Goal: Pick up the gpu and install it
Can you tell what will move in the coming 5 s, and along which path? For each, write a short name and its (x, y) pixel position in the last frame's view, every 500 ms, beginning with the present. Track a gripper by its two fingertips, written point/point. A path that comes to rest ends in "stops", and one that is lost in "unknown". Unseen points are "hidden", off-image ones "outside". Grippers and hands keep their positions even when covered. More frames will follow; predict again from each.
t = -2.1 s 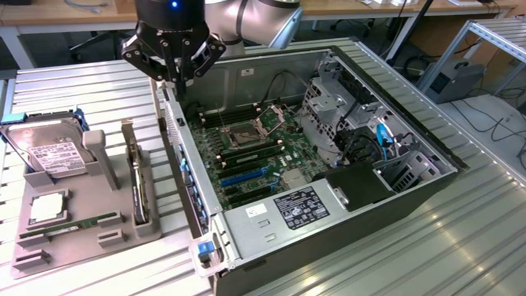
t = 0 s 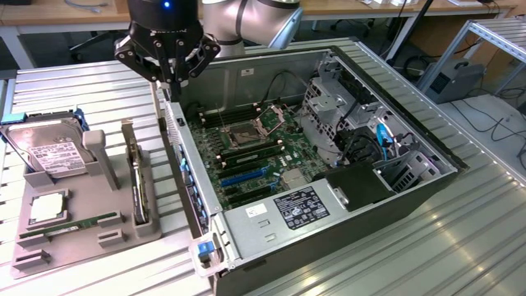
gripper: (177, 98)/(176, 98) (176, 98)/(175, 98) (174, 99)/(174, 99) (173, 99)/(172, 99) (172, 99)/(171, 99) (171, 99)/(170, 99) (170, 99)/(169, 99) (168, 100)/(168, 100) stops

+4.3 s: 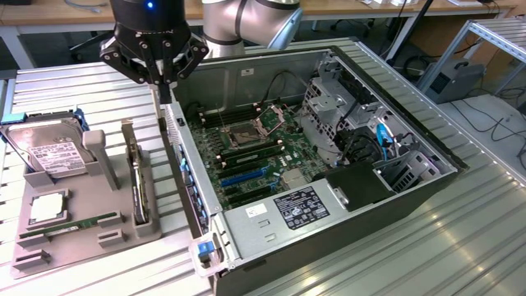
gripper: (166, 100)/(166, 100) (165, 100)/(164, 100) (164, 100)/(163, 100) (162, 101)/(162, 101) (161, 101)/(161, 101) (160, 101)/(159, 101) (157, 101)/(157, 101) (155, 102)/(154, 102) (153, 102)/(153, 102) stops

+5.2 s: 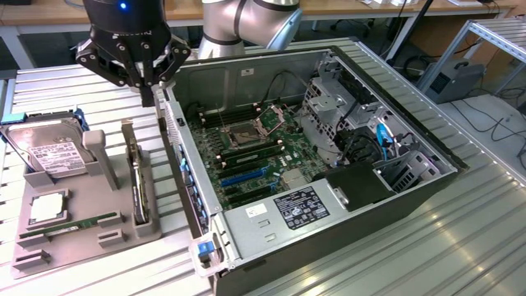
gripper: (149, 103)/(149, 103) (148, 103)/(148, 103) (147, 103)/(146, 103) (145, 103)/(145, 103) (144, 104)/(143, 104) (142, 104)/(142, 104) (140, 104)/(140, 104) (138, 105)/(138, 105) (136, 105)/(135, 105) (133, 105)/(133, 105) (132, 106)/(131, 106)

